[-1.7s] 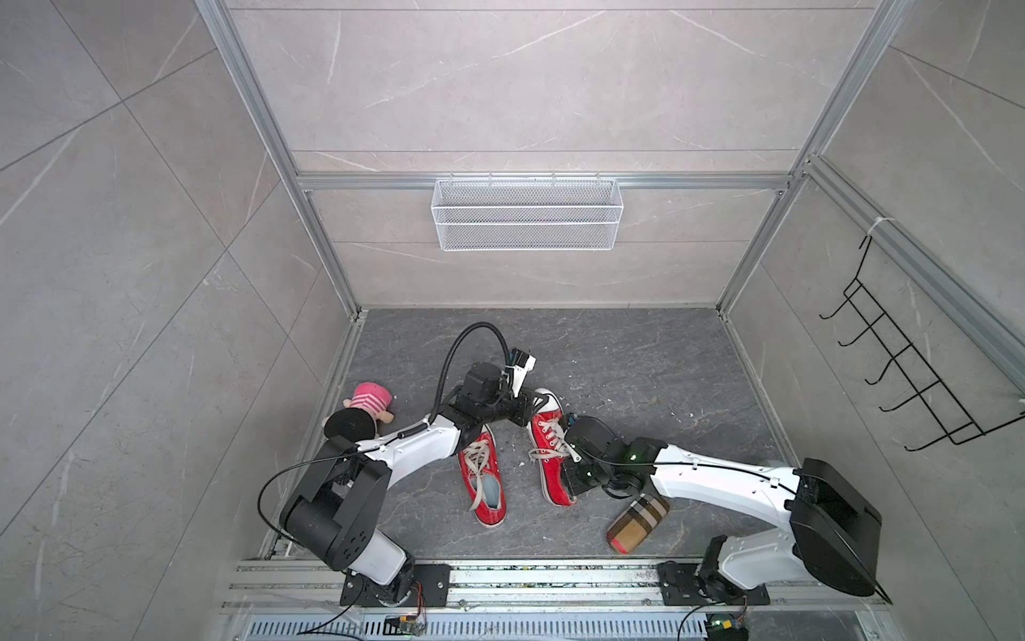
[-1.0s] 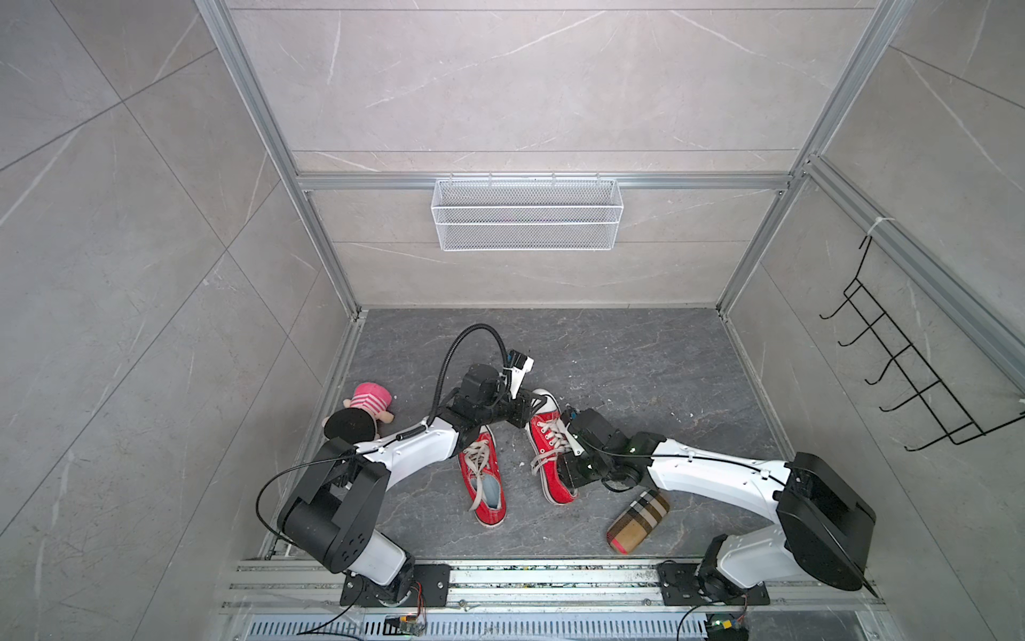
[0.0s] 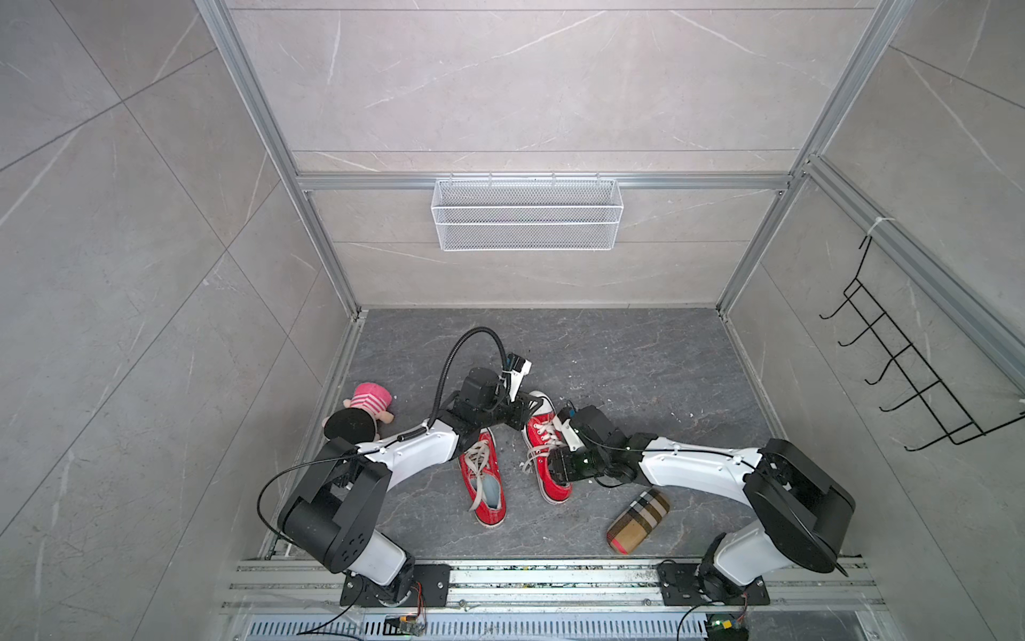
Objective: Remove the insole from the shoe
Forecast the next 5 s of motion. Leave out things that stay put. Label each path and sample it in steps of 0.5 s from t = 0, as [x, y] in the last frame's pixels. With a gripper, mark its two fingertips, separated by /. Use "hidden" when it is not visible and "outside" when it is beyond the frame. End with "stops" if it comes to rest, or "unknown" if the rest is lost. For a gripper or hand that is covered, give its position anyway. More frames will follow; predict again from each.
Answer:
red sneaker with white laces: [548, 447] [546, 446] [554, 438] [573, 443] [576, 451] [569, 448] [572, 444] [575, 441] [563, 435] [556, 431] [556, 431]
light blue insole: hidden [549, 449] [557, 441] [576, 446] [579, 453] [572, 451] [575, 446] [578, 443] [568, 438] stops
robot's left gripper: [536, 399]/[543, 403] [535, 397]/[543, 401] [543, 386]/[551, 393] [564, 381]/[572, 388] [564, 397]/[571, 402] [559, 391]/[570, 398] [561, 390]/[568, 396] [569, 381]/[576, 387] [557, 377]/[566, 383] [541, 380]/[551, 385] [542, 380]/[551, 385]
robot's right gripper: [542, 471]/[560, 467] [552, 465]/[553, 465] [554, 452]/[555, 452] [593, 460]/[594, 460] [583, 468]/[584, 468] [576, 459]/[577, 459] [583, 460]/[584, 460] [595, 458]/[596, 458] [583, 451]/[591, 452] [578, 473]/[595, 474] [576, 471]/[577, 471]

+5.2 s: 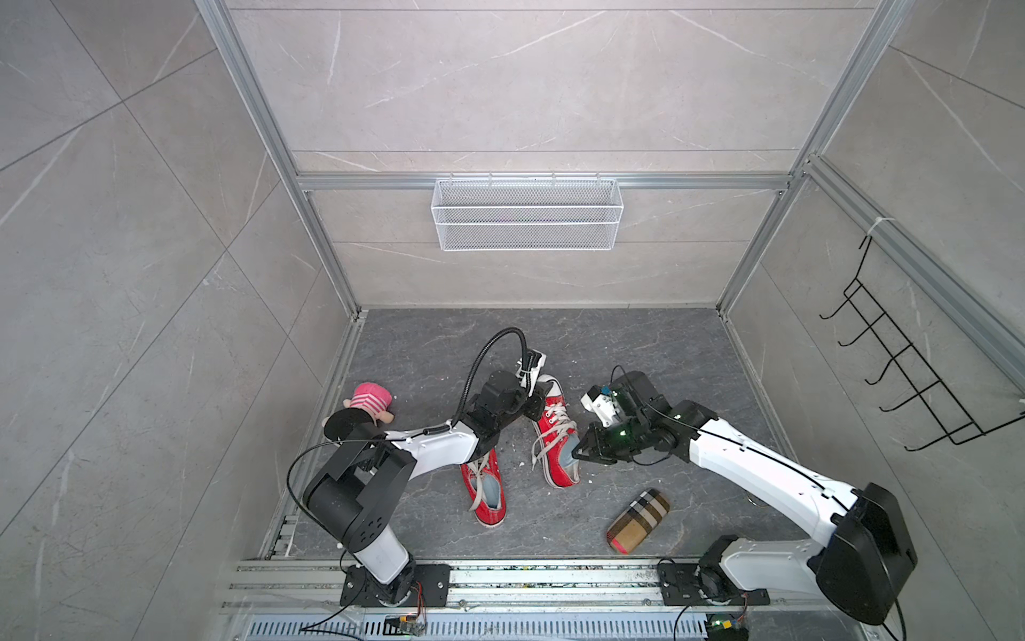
red sneaker with white laces: [556, 431] [554, 430] [531, 407] [546, 373] [540, 375] stops
red sneaker with white laces: [481, 471] [481, 471] [481, 471] [481, 471] [481, 471] [481, 471] [484, 471] [493, 471] [525, 472] [541, 473] [541, 473]
light blue insole: [561, 434] [584, 434] [626, 393] [625, 371] [622, 386] stops
light blue insole: [484, 473] [484, 473] [484, 473] [484, 473] [484, 473] [484, 473] [486, 473] [493, 473] [525, 473] [541, 474] [541, 474]
robot's left gripper: [542, 379]/[551, 384] [542, 379]/[552, 384] [514, 355]/[524, 357] [542, 327]/[549, 329] [521, 328]/[540, 328] [480, 335]/[506, 335] [451, 469]/[482, 460] [477, 470]/[479, 469] [523, 469]/[525, 469] [519, 466]/[543, 465] [515, 503]/[534, 503]
robot's right gripper: [574, 455]/[575, 456] [616, 485]/[617, 485] [645, 433]/[647, 434] [634, 404]/[634, 405] [633, 410]/[646, 419] [611, 421]/[632, 423] [594, 436]/[623, 436] [596, 441]/[625, 441] stops

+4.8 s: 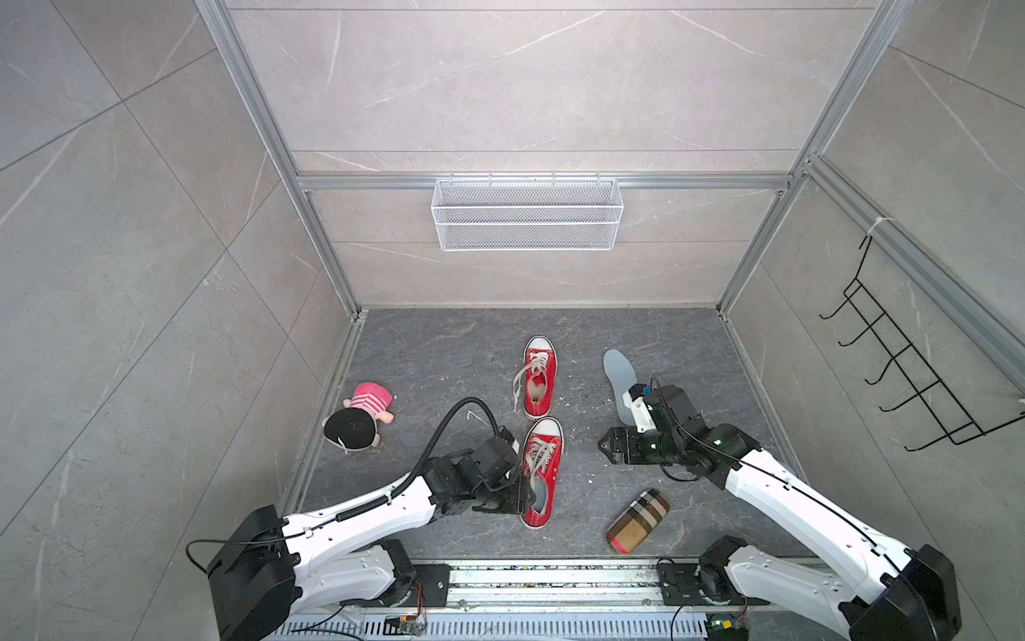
robot's left gripper: [512, 498]/[534, 498] [524, 502]/[536, 501] [531, 497]/[532, 497] [531, 496]/[536, 496] [534, 493]/[535, 493] [563, 410]/[564, 410] [558, 405]/[559, 406] [545, 407]/[546, 407] [532, 409]/[533, 409] [519, 426]/[520, 426] [532, 413]/[533, 413]
robot's right gripper: [599, 446]/[629, 445] [599, 448]/[629, 447] [595, 453]/[624, 452] [559, 498]/[586, 491] [544, 512]/[572, 504] [549, 506]/[579, 499] [553, 495]/[580, 481] [535, 485]/[553, 476] [542, 461]/[543, 461] [573, 439]/[596, 441] [533, 488]/[549, 476]

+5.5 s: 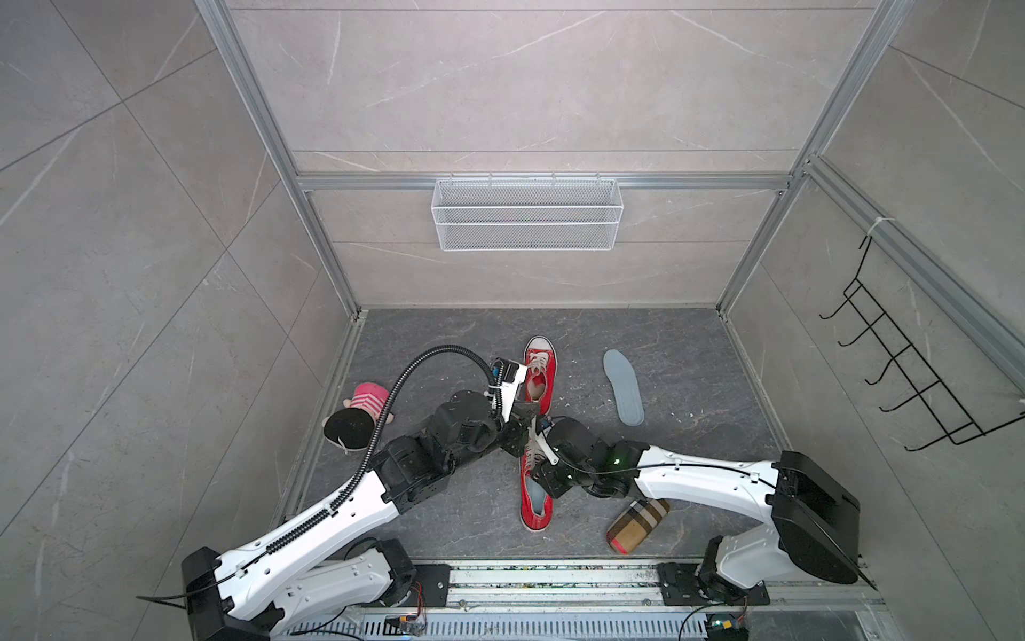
robot's left gripper: [537, 406]/[538, 406] [517, 402]/[536, 411] [483, 462]/[517, 476] [507, 462]/[542, 477] [510, 453]/[545, 467] [499, 448]/[535, 455] [503, 453]/[534, 459] [505, 452]/[535, 459] [494, 451]/[527, 454] [473, 455]/[508, 453] [461, 450]/[501, 448]
robot's right gripper: [531, 476]/[542, 468] [541, 463]/[541, 463] [550, 458]/[551, 458] [550, 462]/[551, 462] [550, 464]/[551, 463] [572, 465]/[573, 465] [555, 467]/[569, 461] [538, 471]/[551, 465] [564, 461]/[565, 461] [622, 461]/[629, 459] [656, 439]/[671, 438]

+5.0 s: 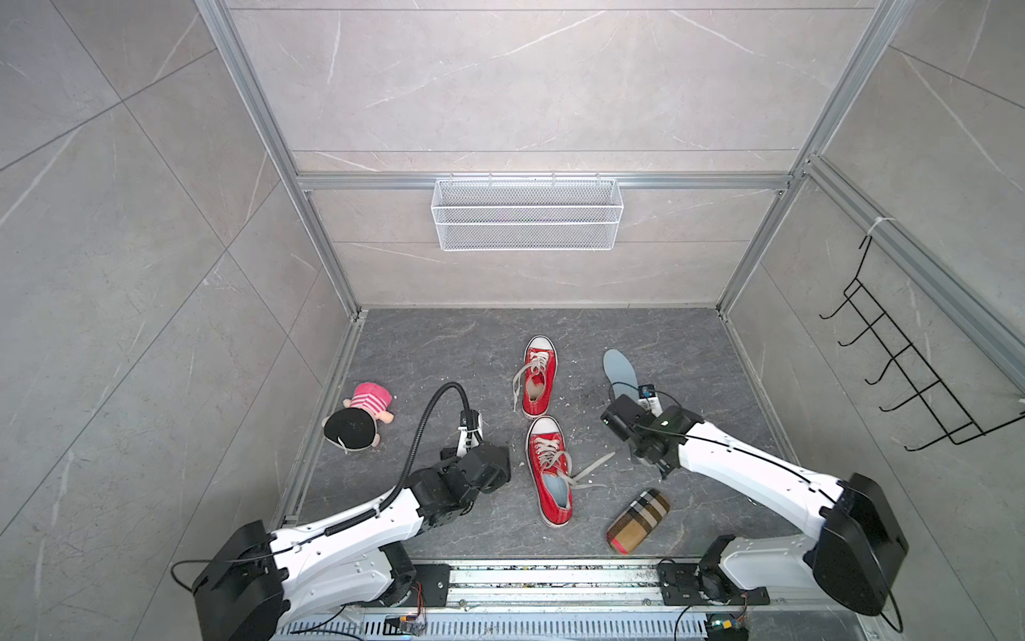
robot's left gripper: [463, 450]/[503, 449] [467, 452]/[506, 448] [486, 451]/[523, 447] [511, 439]/[545, 433] [531, 428]/[545, 424] [535, 421]/[541, 421] stops
robot's right gripper: [652, 442]/[667, 440] [570, 472]/[597, 462] [571, 489]/[584, 485] [587, 487]/[588, 487] [585, 488]/[586, 487] [596, 486]/[609, 482] [566, 511]/[569, 510] [567, 496]/[577, 492] [560, 495]/[571, 491] [556, 496]/[571, 490] [560, 490]/[562, 490]

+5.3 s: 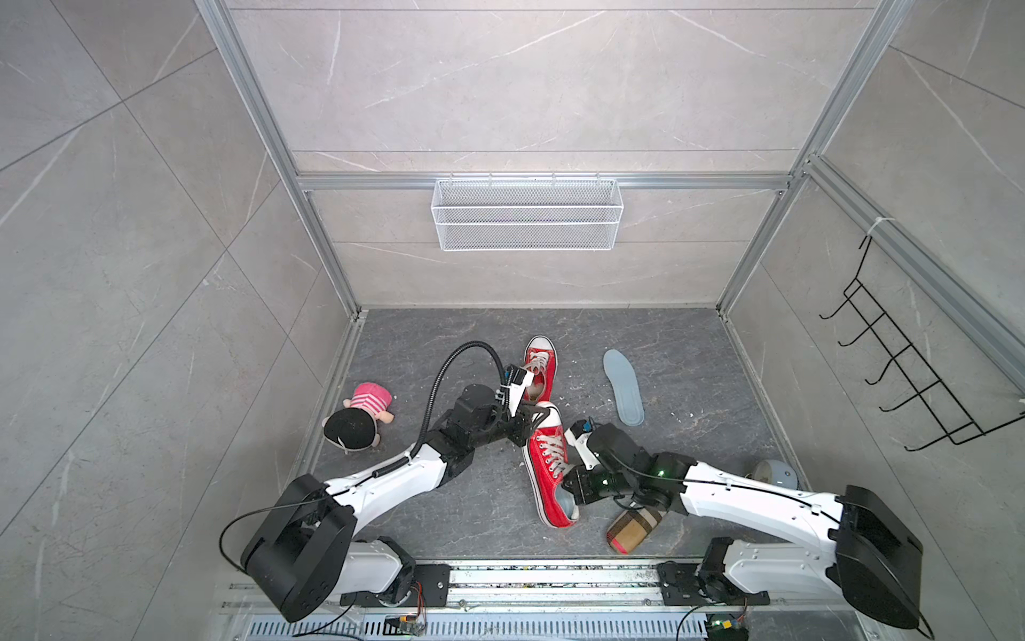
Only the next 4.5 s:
red sneaker with white laces: [549, 465] [543, 466] [542, 466] [540, 466] [494, 449] [473, 434] [476, 433] [479, 436] [483, 418] [487, 372]
light blue insole: [554, 471] [551, 471] [553, 478] [555, 481] [591, 486] [598, 433] [591, 402] stops
robot's left gripper: [542, 409]/[549, 413] [542, 409]/[549, 415] [538, 410]/[545, 416] [533, 408]/[541, 414] [455, 389]/[465, 390] [442, 383]/[452, 384] [454, 381]/[463, 383] [456, 382]/[465, 384] [462, 369]/[469, 370] [486, 324]/[490, 326]
robot's right gripper: [562, 484]/[563, 484] [560, 463]/[561, 463] [574, 481]/[597, 473] [570, 500]/[572, 500] [615, 521]/[617, 521] [610, 445]/[612, 445] [600, 417]/[601, 418] [601, 415]/[603, 416] [610, 405]/[626, 413] [622, 412]/[641, 417]

